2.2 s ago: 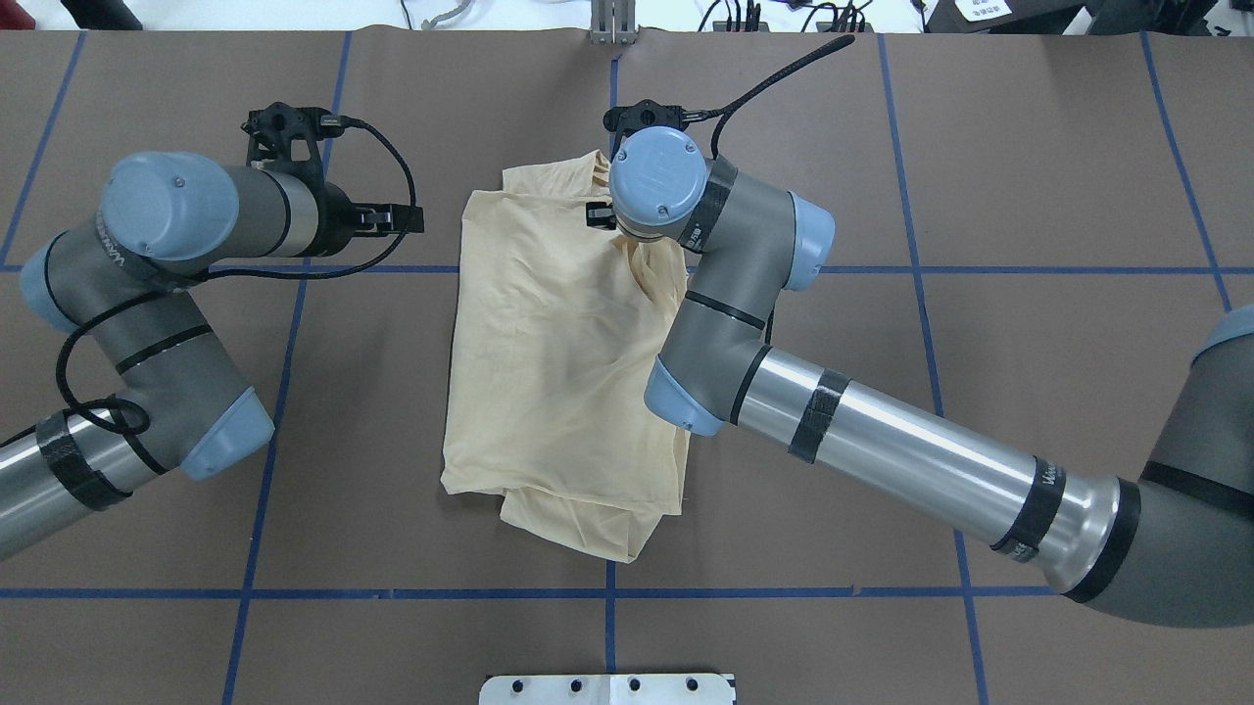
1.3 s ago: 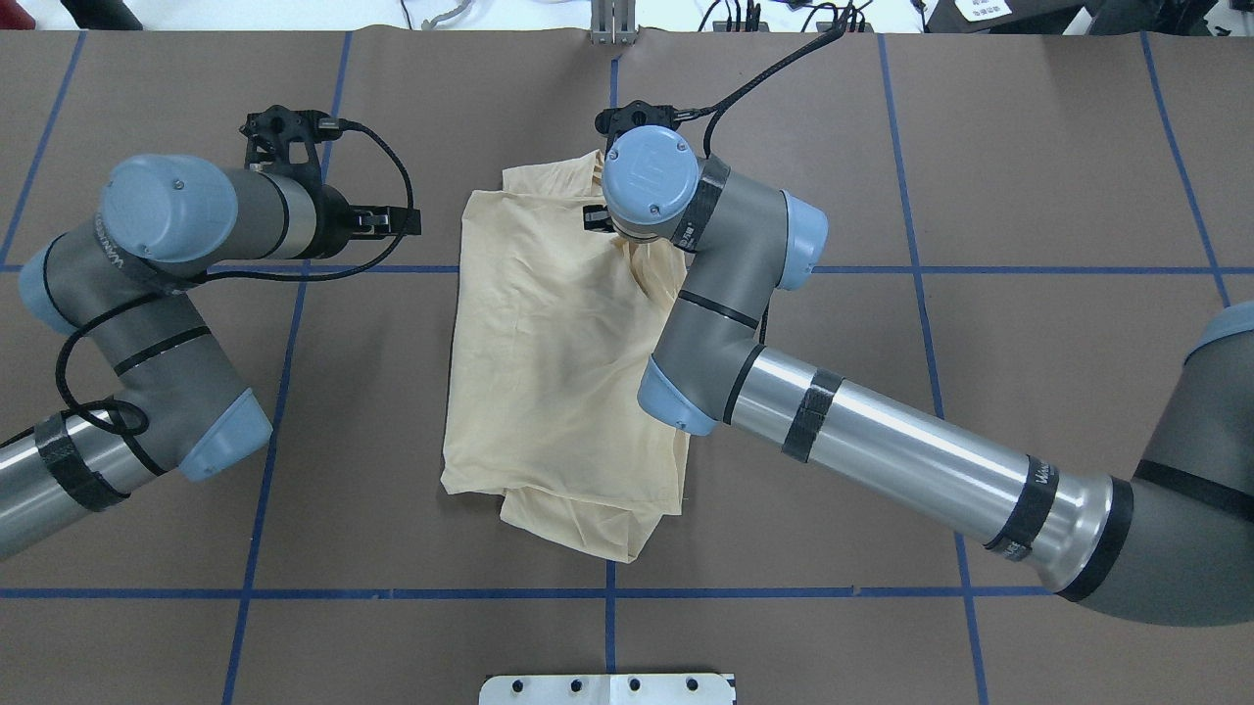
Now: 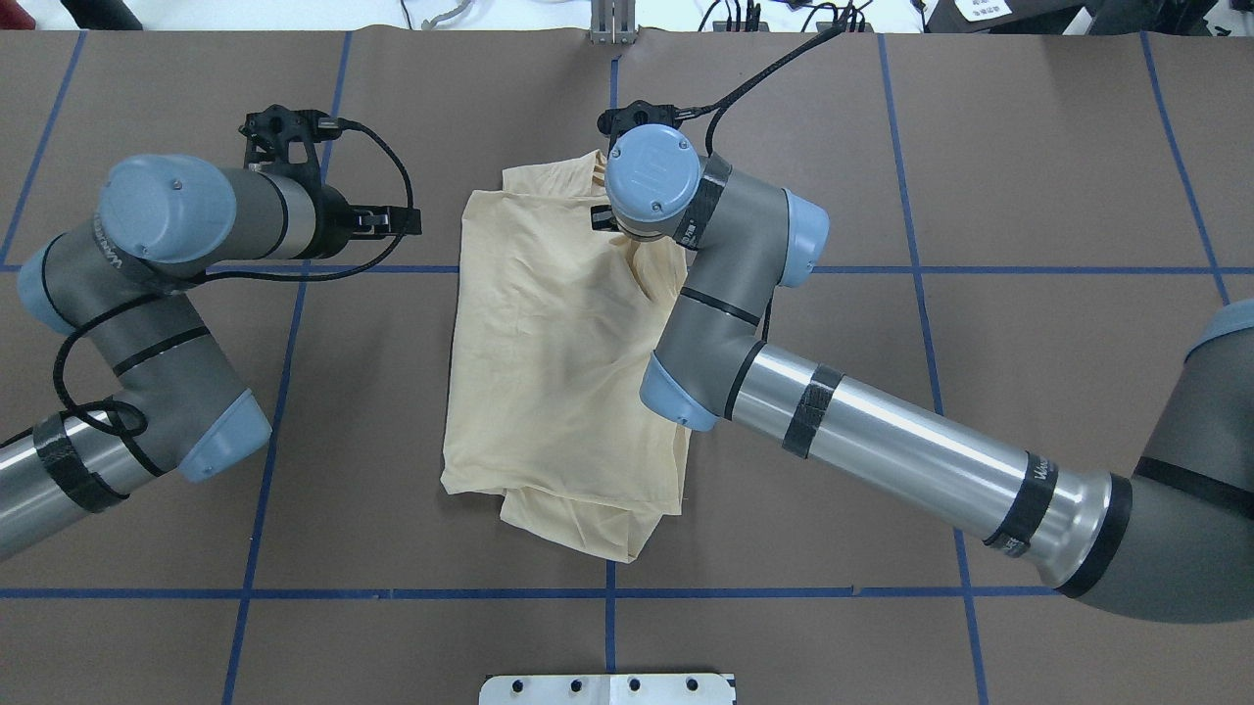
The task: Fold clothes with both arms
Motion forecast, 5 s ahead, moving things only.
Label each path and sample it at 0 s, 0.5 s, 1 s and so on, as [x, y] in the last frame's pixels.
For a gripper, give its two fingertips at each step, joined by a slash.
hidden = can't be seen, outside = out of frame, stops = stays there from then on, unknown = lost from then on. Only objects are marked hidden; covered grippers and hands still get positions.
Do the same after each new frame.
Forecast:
robot's left gripper: [349, 226]/[417, 225] [353, 226]/[420, 224] [355, 225]/[423, 223] [357, 224]/[424, 222] [356, 224]/[424, 222] [356, 227]/[424, 224] [389, 282]/[453, 267] [401, 358]/[460, 337] [421, 470]/[479, 443] [442, 503]/[498, 476] [449, 503]/[498, 479]
robot's right gripper: [643, 223]/[643, 223] [661, 219]/[661, 219] [678, 224]/[678, 224] [686, 223]/[686, 223] [659, 222]/[691, 222] [668, 263]/[739, 272] [661, 337]/[732, 359] [642, 404]/[711, 434] stops

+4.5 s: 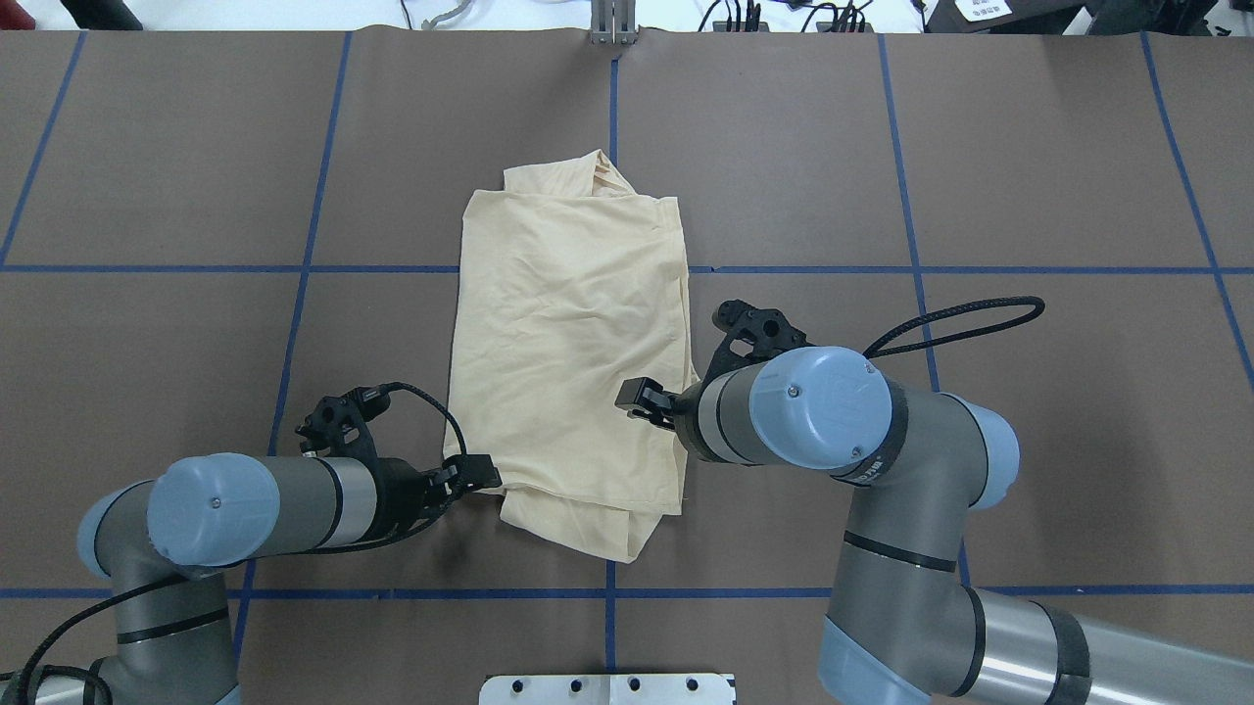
robot's left gripper: [441, 503]/[498, 476] [449, 503]/[499, 479] [466, 494]/[486, 484] [477, 484]/[477, 484] [476, 483]/[477, 483] [467, 489]/[487, 479] [436, 501]/[496, 472] [440, 502]/[499, 474] [447, 494]/[496, 471] stops

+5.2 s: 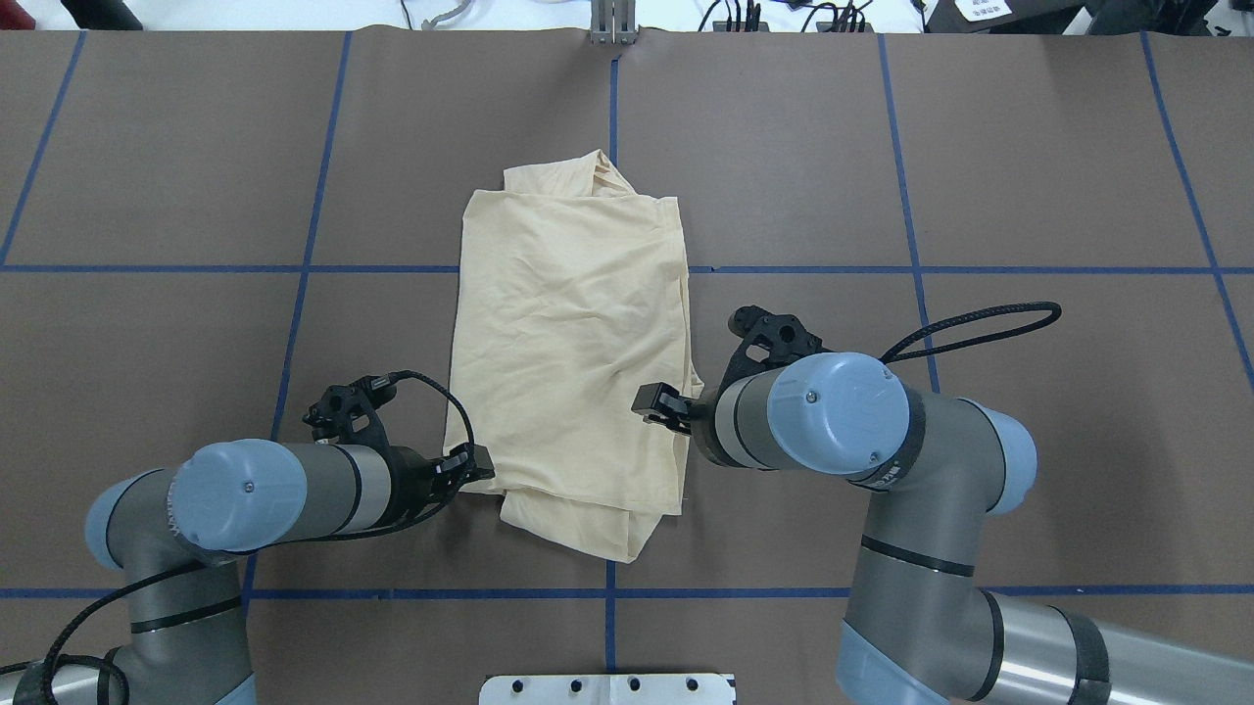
robot's left gripper: [449, 489]/[491, 469] [468, 482]/[479, 477] stops
robot's right gripper: [650, 415]/[720, 447] [649, 415]/[719, 446] [643, 416]/[710, 454] [624, 443]/[689, 487] [605, 462]/[664, 511] [603, 463]/[660, 512] [616, 466]/[672, 515] [618, 469]/[674, 517] [621, 472]/[670, 514] [630, 479]/[658, 504] [645, 490]/[648, 493]

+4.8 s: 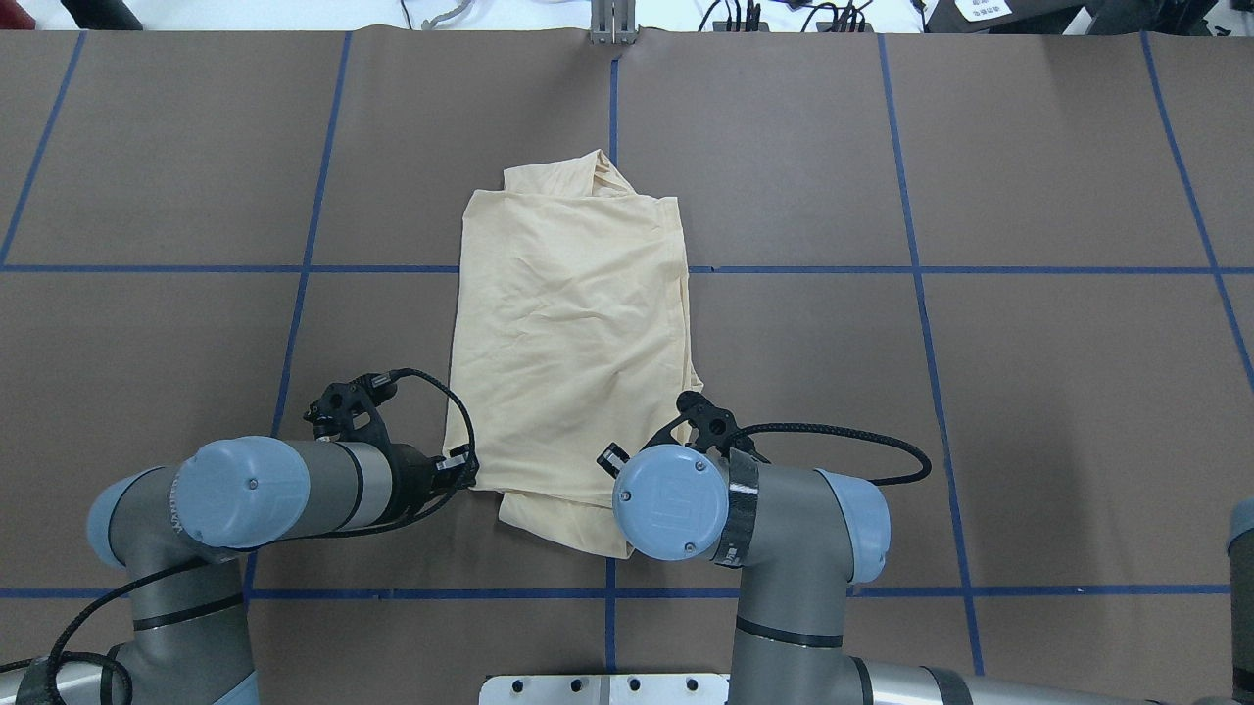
cream shirt: [570, 354] [583, 360] [591, 371] [588, 393] [583, 413] [580, 398] [581, 360] [578, 336] [572, 324] [574, 313] [573, 312]
robot's left gripper: [471, 476]/[472, 476] [471, 477]/[473, 476] [477, 497]/[478, 496] [496, 567]/[498, 566] [498, 591]/[500, 590] [496, 554]/[497, 553] [485, 435]/[487, 434] [459, 312]/[460, 311] [460, 276]/[462, 275] [458, 273]/[460, 272] [460, 262]/[461, 261]
robot's right gripper: [640, 488]/[649, 496] [665, 498]/[667, 500] [684, 513]/[687, 515] [687, 531]/[689, 533] [687, 551]/[690, 553] [694, 494]/[697, 496] [689, 402]/[691, 404] [679, 299]/[682, 302] [650, 238]/[652, 240] [649, 225]/[651, 226] [636, 217]/[638, 219]

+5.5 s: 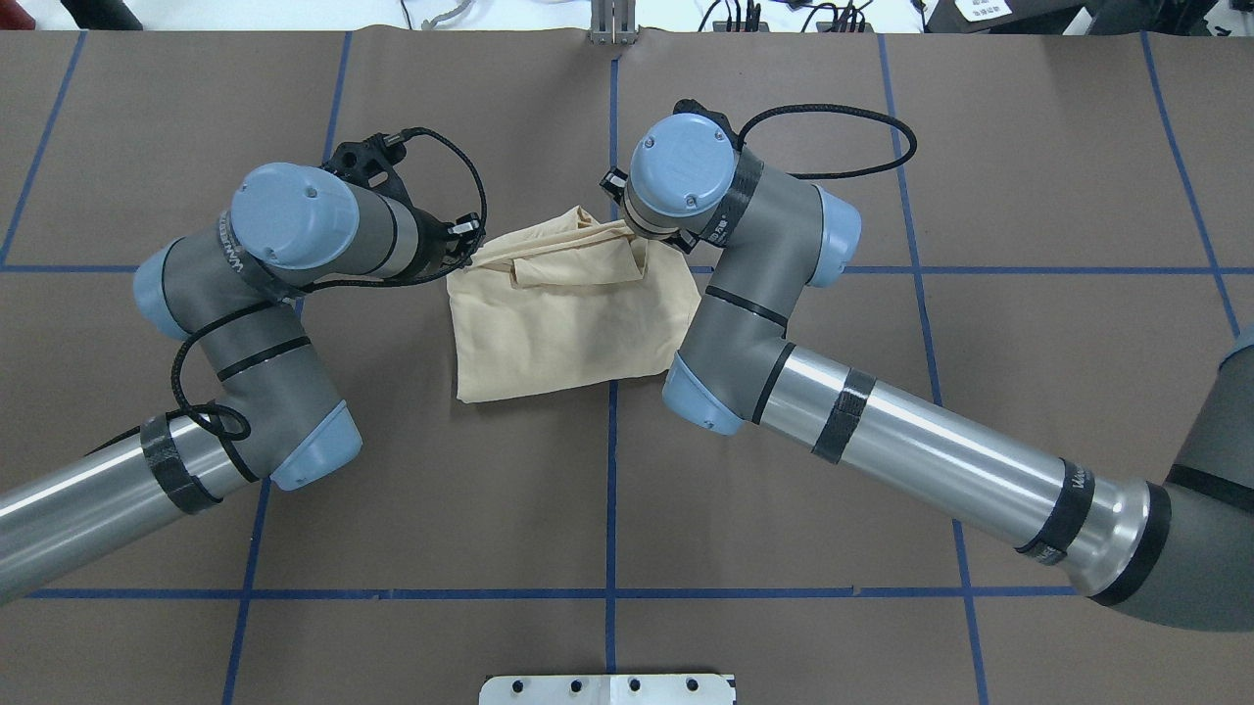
robot's left gripper: [465, 257]/[467, 257] [460, 260]/[461, 260] [461, 260]/[462, 259] [445, 264]/[480, 246] [402, 241]/[463, 210] [347, 241]/[412, 213] [326, 248]/[391, 219] [316, 249]/[381, 220] [315, 250]/[380, 222] [315, 249]/[380, 220] [303, 232]/[370, 206]
robot's right gripper: [641, 221]/[643, 223] [640, 224]/[642, 226] [636, 222]/[639, 225] [621, 207]/[652, 232] [610, 187]/[668, 226] [599, 215]/[666, 227] [558, 263]/[627, 256] [550, 264]/[617, 253] [574, 246]/[639, 234] [588, 216]/[653, 206] [607, 175]/[673, 167]

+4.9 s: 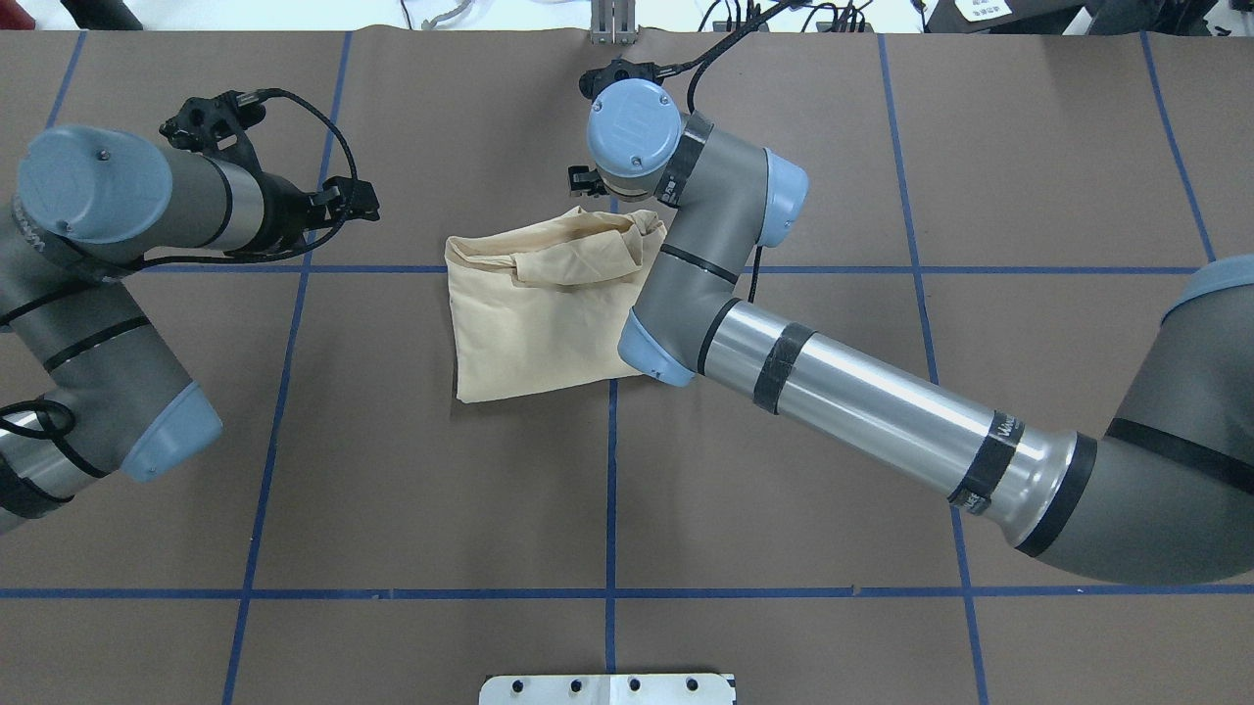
robot's left gripper: [307, 238]/[373, 211] [261, 209]/[331, 191] [154, 177]/[229, 173] [98, 144]/[174, 141] [32, 152]/[110, 152] outside outside outside outside stops
robot's right gripper: [600, 186]/[666, 177] [692, 128]/[760, 123] [865, 94]/[937, 88] [1024, 103]/[1097, 103] [1122, 148]/[1198, 152] [1251, 164]/outside outside outside outside outside outside

